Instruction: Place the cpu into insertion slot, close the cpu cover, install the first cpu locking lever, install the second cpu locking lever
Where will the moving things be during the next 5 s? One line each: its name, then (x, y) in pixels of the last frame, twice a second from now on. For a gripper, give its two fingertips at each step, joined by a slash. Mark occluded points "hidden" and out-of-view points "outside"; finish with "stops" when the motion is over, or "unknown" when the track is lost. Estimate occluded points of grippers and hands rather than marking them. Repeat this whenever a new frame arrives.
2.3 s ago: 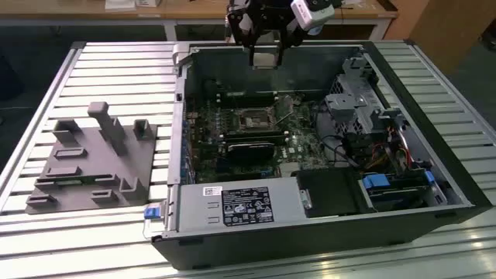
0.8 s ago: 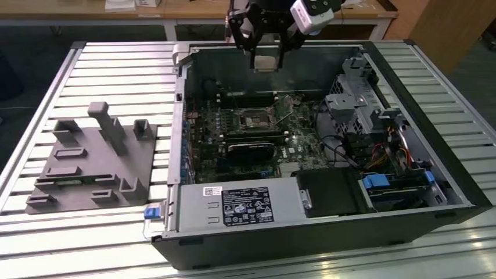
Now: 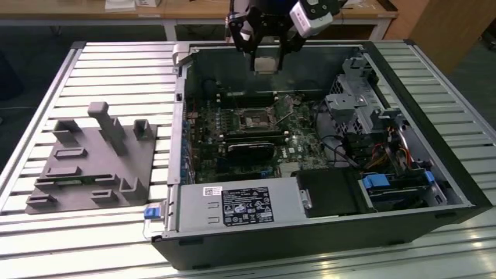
square silver CPU chip: (265, 65) (265, 67) (265, 68) (265, 70) (264, 71) (264, 72) (264, 74) (264, 75) (264, 76) stops
gripper: (276, 74)/(254, 75) (276, 76)/(254, 76) (276, 77)/(254, 77) (276, 78)/(254, 78) (275, 79)/(254, 80) (275, 80)/(254, 81) (275, 82)/(254, 82) (275, 83)/(253, 83) (275, 84)/(253, 84) stops

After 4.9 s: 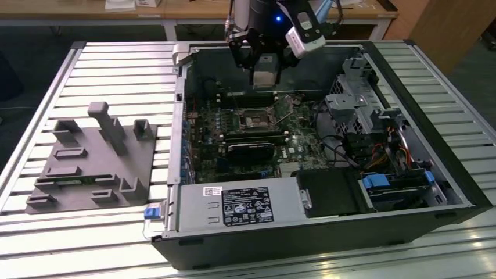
square silver CPU chip: (264, 79) (264, 82) (263, 86) (263, 88) (262, 90) (262, 93) (262, 94) (262, 95) (262, 97) (261, 99) (261, 101)
gripper: (274, 87)/(253, 87) (274, 90)/(253, 91) (273, 93)/(253, 93) (273, 95)/(252, 96) (272, 97)/(252, 98) (272, 99)/(252, 99) (272, 100)/(252, 101) (272, 101)/(252, 102) (271, 103)/(252, 103) (271, 105)/(252, 105) (271, 107)/(251, 108)

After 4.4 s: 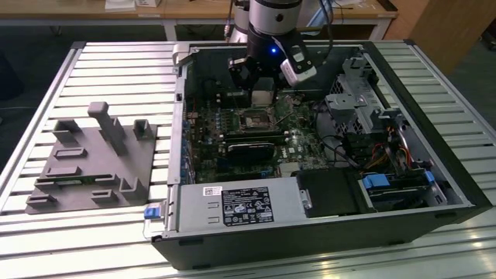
square silver CPU chip: (261, 98) (261, 101) (261, 103) (261, 105) (260, 107) stops
gripper: (271, 104)/(252, 105) (271, 107)/(251, 107) (270, 109)/(251, 110) (270, 111)/(251, 111) (270, 113)/(251, 113) (269, 115)/(251, 116) (269, 115)/(251, 116) stops

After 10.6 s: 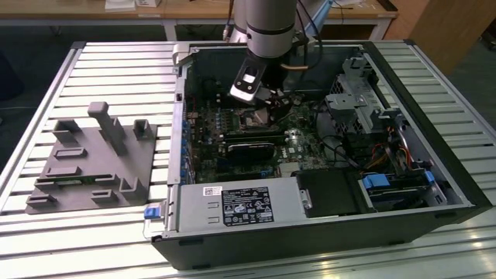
gripper: (271, 127)/(261, 114) (270, 128)/(260, 115) (267, 127)/(259, 114) (266, 126)/(257, 114) (265, 126)/(257, 113) (264, 127)/(258, 113) (263, 128)/(259, 114) (263, 128)/(258, 114) stops

